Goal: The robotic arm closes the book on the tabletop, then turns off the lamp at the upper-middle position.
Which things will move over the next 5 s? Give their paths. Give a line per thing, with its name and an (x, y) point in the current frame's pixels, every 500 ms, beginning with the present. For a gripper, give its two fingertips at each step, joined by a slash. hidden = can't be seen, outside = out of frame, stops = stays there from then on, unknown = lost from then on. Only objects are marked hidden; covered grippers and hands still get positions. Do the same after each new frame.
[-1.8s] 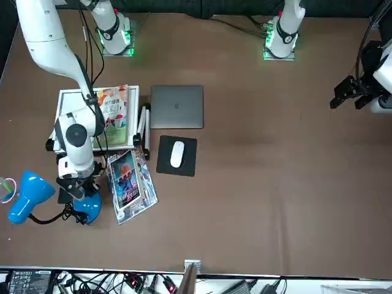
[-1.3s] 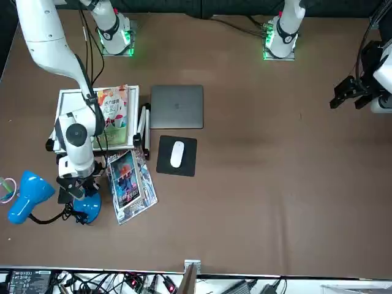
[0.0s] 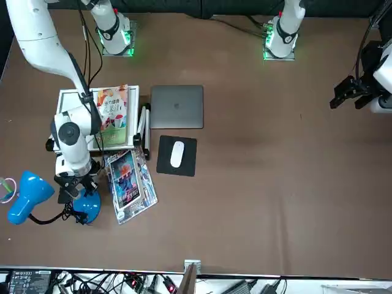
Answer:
left gripper: (77, 198)/(80, 197) (82, 198)/(85, 196) (80, 195)/(83, 193) (72, 183)/(74, 181) (63, 163)/(66, 161) (55, 144)/(57, 141) (31, 125)/(34, 121) (9, 115)/(11, 112) (6, 115)/(8, 111) (9, 116)/(10, 113) (10, 117)/(12, 113)

